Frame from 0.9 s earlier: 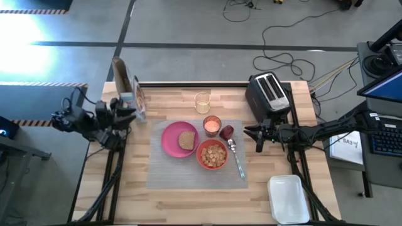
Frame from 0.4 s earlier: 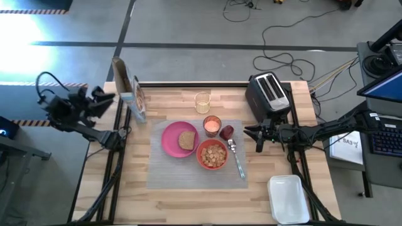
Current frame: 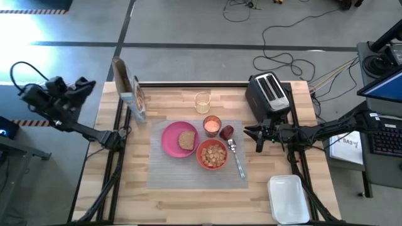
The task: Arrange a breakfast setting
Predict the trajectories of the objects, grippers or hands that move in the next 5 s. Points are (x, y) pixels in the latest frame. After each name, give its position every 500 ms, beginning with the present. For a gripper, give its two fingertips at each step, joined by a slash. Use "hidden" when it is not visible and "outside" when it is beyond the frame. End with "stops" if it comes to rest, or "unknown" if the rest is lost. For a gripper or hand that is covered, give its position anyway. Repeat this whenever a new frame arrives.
robot's left gripper: (99, 83)/(95, 88) (79, 71)/(73, 75) (76, 70)/(70, 73) (76, 70)/(70, 73) (76, 70)/(70, 73) (76, 70)/(70, 73) (76, 70)/(70, 73) (124, 102)/(123, 107) (150, 124)/(151, 130) (153, 129)/(155, 135) (153, 129)/(155, 135)

